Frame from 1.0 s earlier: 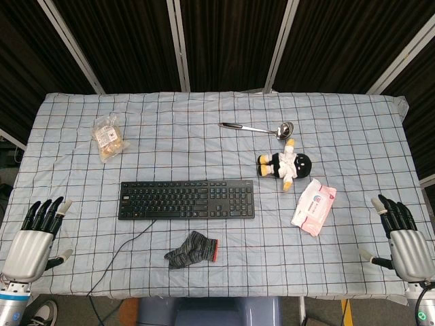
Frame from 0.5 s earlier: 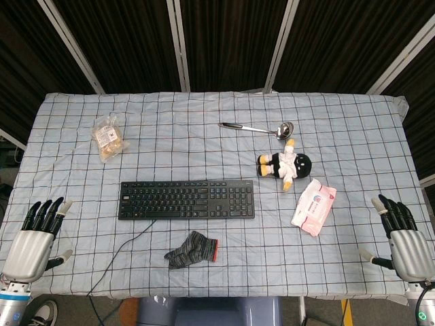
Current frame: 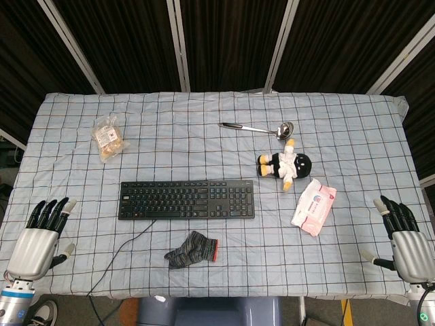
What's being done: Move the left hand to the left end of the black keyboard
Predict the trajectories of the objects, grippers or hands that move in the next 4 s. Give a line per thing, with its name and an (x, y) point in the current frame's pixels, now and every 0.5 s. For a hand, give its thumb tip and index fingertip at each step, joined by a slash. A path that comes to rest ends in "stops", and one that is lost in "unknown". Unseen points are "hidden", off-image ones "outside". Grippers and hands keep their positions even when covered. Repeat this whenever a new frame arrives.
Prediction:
left robot hand: (73, 245)/(75, 200) (83, 225)/(94, 190) (106, 216)/(117, 189) (116, 214)/(125, 187) (122, 215)/(132, 190) (127, 216)/(136, 191) (127, 216)/(136, 191) (126, 216)/(135, 190) (125, 209)/(135, 181)

